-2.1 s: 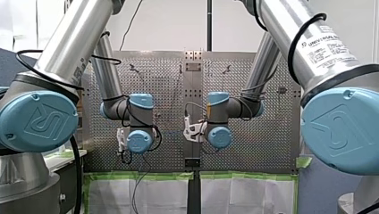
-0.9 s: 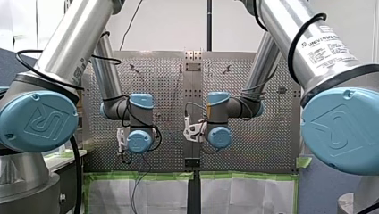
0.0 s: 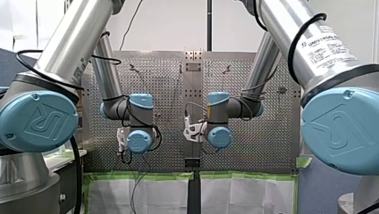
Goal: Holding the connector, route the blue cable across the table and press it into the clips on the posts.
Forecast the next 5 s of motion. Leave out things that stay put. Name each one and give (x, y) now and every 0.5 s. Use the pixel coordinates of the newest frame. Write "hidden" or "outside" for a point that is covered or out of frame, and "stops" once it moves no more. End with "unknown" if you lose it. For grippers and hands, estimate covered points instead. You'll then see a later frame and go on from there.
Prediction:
blue cable with connector: (144, 166) (144, 166) (144, 166) (144, 166) (144, 166) (142, 169) (142, 170) (142, 164) (135, 160) (131, 154) (129, 148)
robot's left gripper: (154, 129) (154, 129) (154, 129) (155, 129) (155, 129) (151, 136) (151, 136) (152, 125) (141, 115) (137, 99) (131, 89)
robot's right gripper: (202, 127) (202, 127) (202, 127) (202, 127) (202, 128) (202, 135) (204, 150) (195, 137) (185, 110) (178, 100) (174, 92)

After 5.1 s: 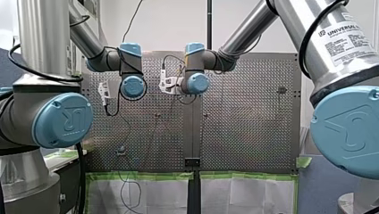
blue cable with connector: (128, 147) (126, 138) (126, 135) (124, 136) (124, 136) (123, 136) (122, 136) stops
robot's left gripper: (130, 87) (127, 66) (126, 68) (121, 66) (123, 65) (122, 66) (122, 66) (121, 66) (121, 66) (121, 74) (119, 74)
robot's right gripper: (173, 90) (167, 83) (165, 73) (161, 74) (160, 67) (159, 64) (159, 70) (162, 70) (165, 67) stops

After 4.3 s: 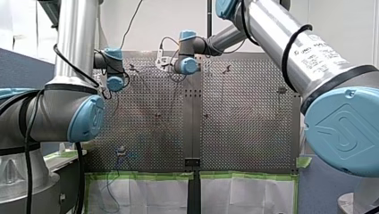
robot's left gripper: (122, 70) (120, 76) (118, 71) (122, 76) (123, 72) (130, 68) (139, 66) (139, 67) (142, 69) (143, 69) (143, 73)

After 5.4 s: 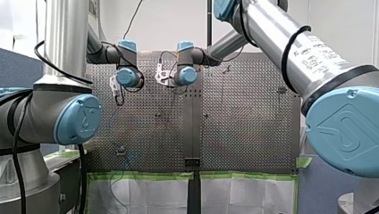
blue cable with connector: (121, 138) (120, 138) (118, 138) (118, 137) (117, 135) (117, 131) (117, 129) (117, 127) (117, 126) stops
robot's left gripper: (141, 81) (140, 97) (141, 105) (141, 115) (143, 115) (145, 118) (146, 114) (148, 114) (147, 117) (146, 114) (144, 116)
robot's right gripper: (167, 84) (170, 97) (171, 110) (175, 113) (178, 113) (181, 118) (183, 116) (186, 115) (189, 115) (192, 113) (192, 114)

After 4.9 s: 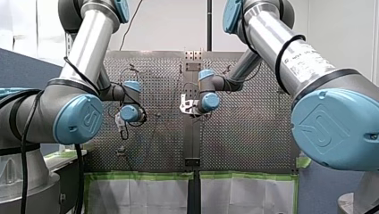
blue cable with connector: (117, 124) (118, 124) (120, 123) (122, 122) (124, 121) (125, 121) (125, 121) (124, 121) (124, 121) (124, 118) (122, 113)
robot's left gripper: (144, 115) (145, 112) (150, 115) (156, 111) (162, 110) (168, 113) (169, 114) (173, 119) (173, 120) (172, 114) (170, 101)
robot's right gripper: (192, 113) (192, 114) (191, 114) (192, 115) (193, 112) (194, 112) (194, 112) (193, 112) (194, 112) (193, 110) (194, 96)

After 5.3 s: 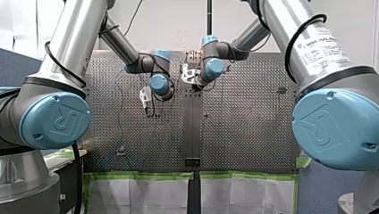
blue cable with connector: (121, 111) (124, 105) (129, 100) (134, 99) (136, 100) (137, 100) (137, 99) (140, 98) stops
robot's left gripper: (168, 94) (166, 79) (165, 61) (169, 64) (170, 73) (168, 70) (169, 67) (171, 71) (169, 70) (170, 73) (171, 68)
robot's right gripper: (194, 88) (197, 74) (194, 66) (198, 65) (199, 69) (199, 69) (201, 68) (207, 67) (212, 68) stops

